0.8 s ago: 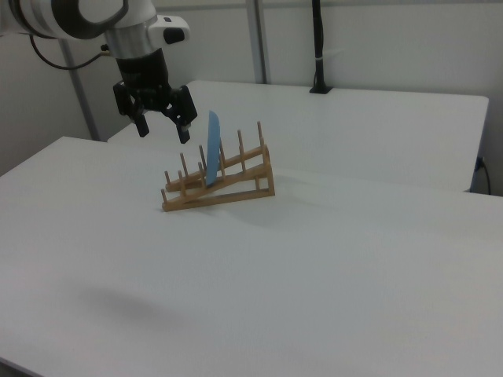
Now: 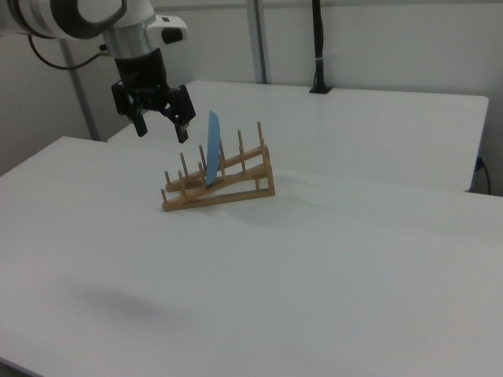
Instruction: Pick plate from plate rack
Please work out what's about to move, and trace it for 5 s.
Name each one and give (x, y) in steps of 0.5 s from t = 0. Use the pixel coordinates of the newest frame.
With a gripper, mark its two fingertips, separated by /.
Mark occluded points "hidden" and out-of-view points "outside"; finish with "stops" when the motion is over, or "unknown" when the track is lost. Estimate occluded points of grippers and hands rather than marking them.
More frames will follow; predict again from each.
blue plate: (213, 148) (213, 148) (213, 148) (213, 148) (213, 148) (213, 148) (213, 148) (213, 148) (212, 143) (211, 139) (209, 135)
gripper: (184, 141)/(147, 135) (184, 141)/(147, 136) (184, 141)/(147, 136) (184, 141)/(147, 136) (185, 142)/(147, 138) (204, 143)/(165, 141) (224, 125)/(190, 126) (219, 123)/(191, 118) (226, 138)/(204, 134) (219, 137)/(211, 135) (215, 134)/(213, 133)

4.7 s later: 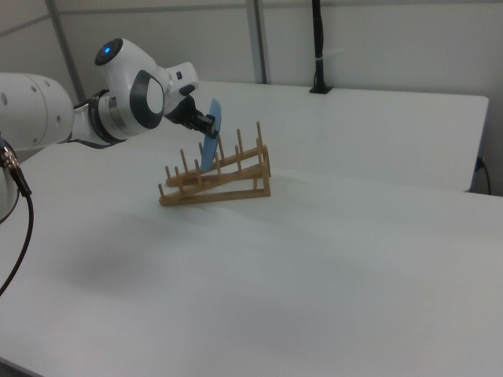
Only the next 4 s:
blue plate: (211, 137) (208, 134) (204, 132) (201, 141) (194, 190) (188, 238) (184, 270) (186, 279) (191, 283)
gripper: (216, 135)/(213, 134) (215, 130)/(213, 129) (217, 109)/(215, 109) (207, 136)/(204, 135) (192, 180)/(188, 180) (212, 242)/(209, 242) (220, 268)/(216, 267) (229, 275)/(215, 271) (249, 247)/(209, 236)

